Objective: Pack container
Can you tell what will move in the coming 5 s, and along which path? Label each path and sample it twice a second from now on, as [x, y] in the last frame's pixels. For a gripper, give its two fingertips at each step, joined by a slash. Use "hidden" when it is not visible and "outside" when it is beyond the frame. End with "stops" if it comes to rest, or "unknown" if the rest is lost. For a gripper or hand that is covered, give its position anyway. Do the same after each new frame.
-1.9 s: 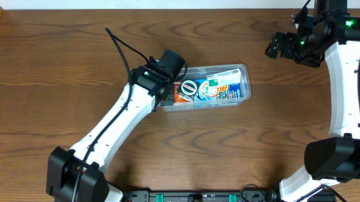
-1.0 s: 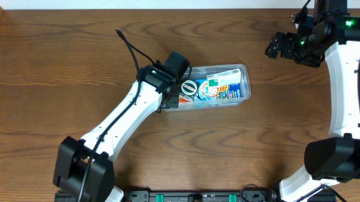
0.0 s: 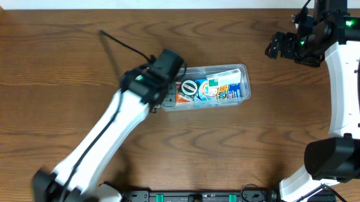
robot's left gripper: [152, 94]/[166, 95] [118, 102]/[153, 102] [71, 100]/[105, 86] [89, 104]/[115, 96] [99, 111]/[126, 109] [97, 114]/[126, 113] stops
robot's right gripper: [267, 52]/[295, 59] [267, 52]/[295, 59] [267, 52]/[295, 59] [267, 52]/[295, 59] [267, 52]/[295, 59] [267, 52]/[295, 59] [267, 52]/[295, 59] [267, 52]/[295, 59] [265, 50]/[298, 52] [268, 77]/[306, 68] [248, 115]/[281, 96]

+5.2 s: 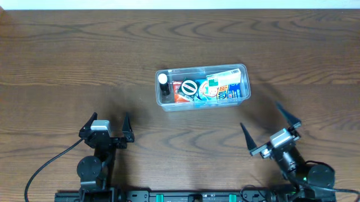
robot's right gripper: [241, 123]/[272, 103] [238, 124]/[268, 106] [242, 121]/[272, 105] [245, 121]/[275, 108] [256, 116]/[288, 109] stops

